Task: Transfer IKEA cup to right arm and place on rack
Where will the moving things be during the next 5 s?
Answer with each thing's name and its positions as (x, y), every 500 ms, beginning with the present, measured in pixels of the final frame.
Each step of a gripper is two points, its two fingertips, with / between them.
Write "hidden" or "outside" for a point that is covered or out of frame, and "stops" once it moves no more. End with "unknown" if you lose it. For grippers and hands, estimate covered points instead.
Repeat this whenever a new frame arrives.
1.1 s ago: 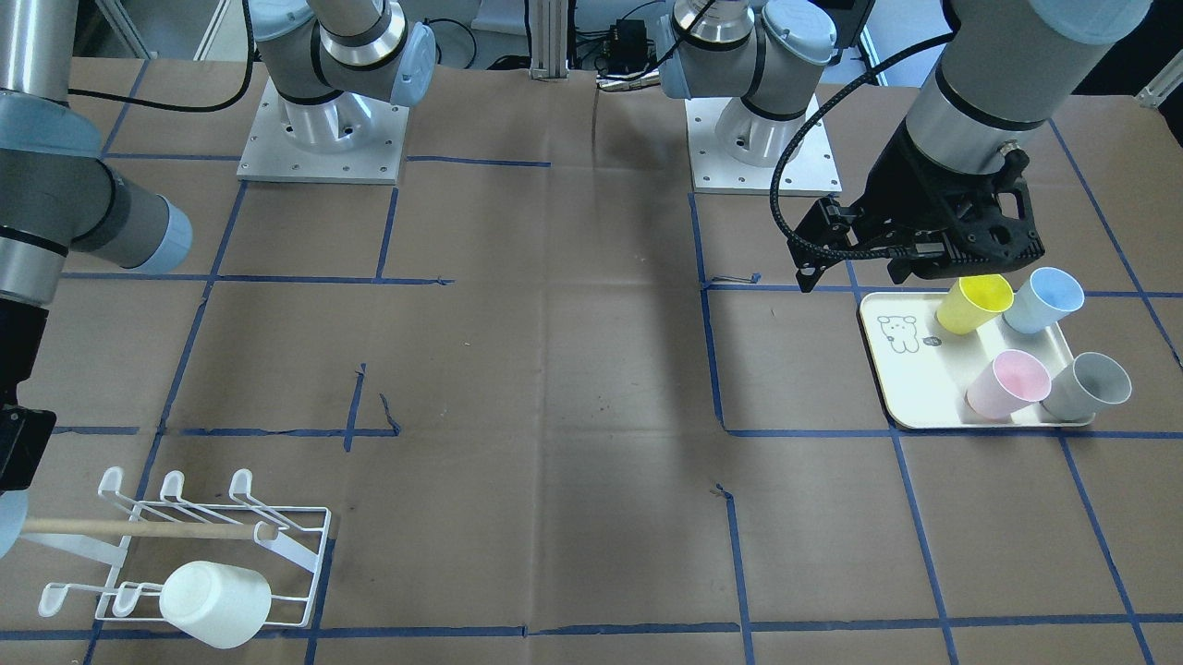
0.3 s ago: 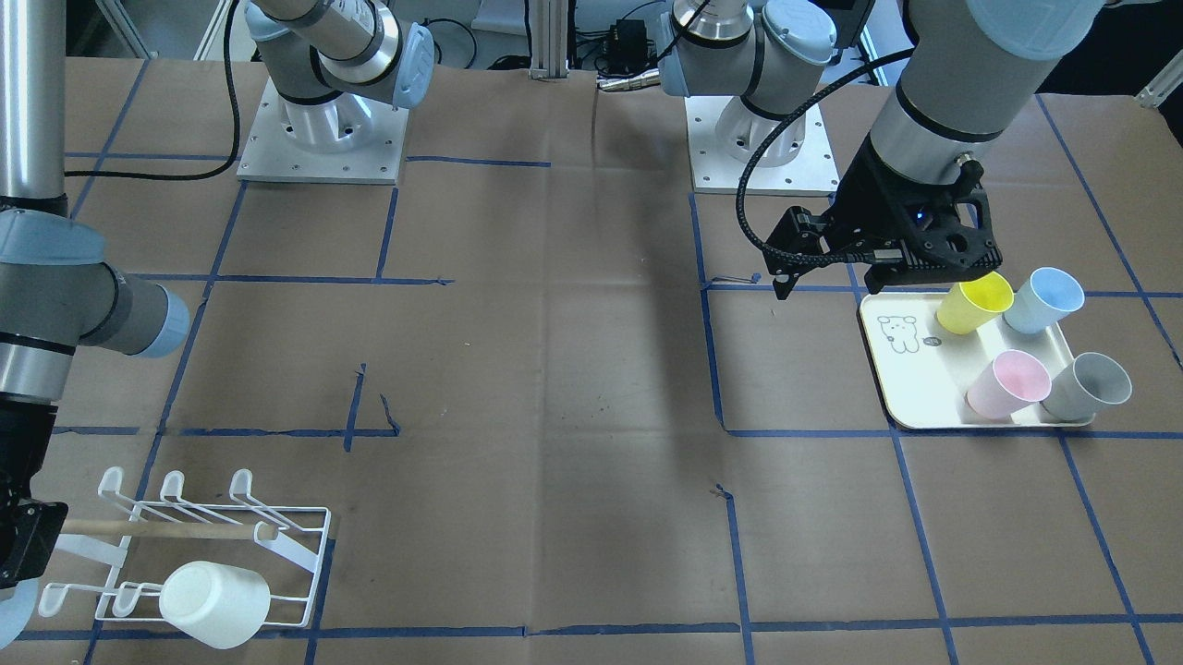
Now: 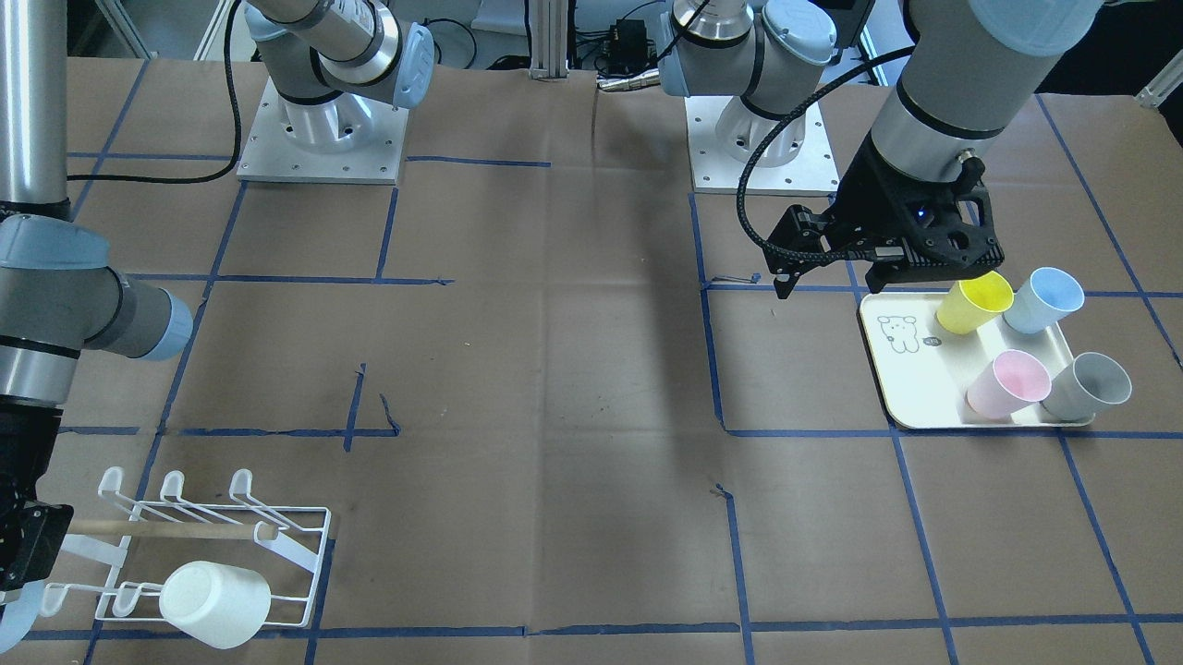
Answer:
light blue cup: (6, 615) (30, 614) (55, 612) (77, 611) (83, 608) stops
robot's right gripper: outside (24, 624)/outside (56, 607)/outside (41, 605)/outside (46, 558)/outside (169, 459)/(64, 458) (291, 348)/(203, 350) (359, 256)/(271, 252) (383, 210)/(296, 206) (357, 209)/(271, 203) (367, 201)/(280, 196)

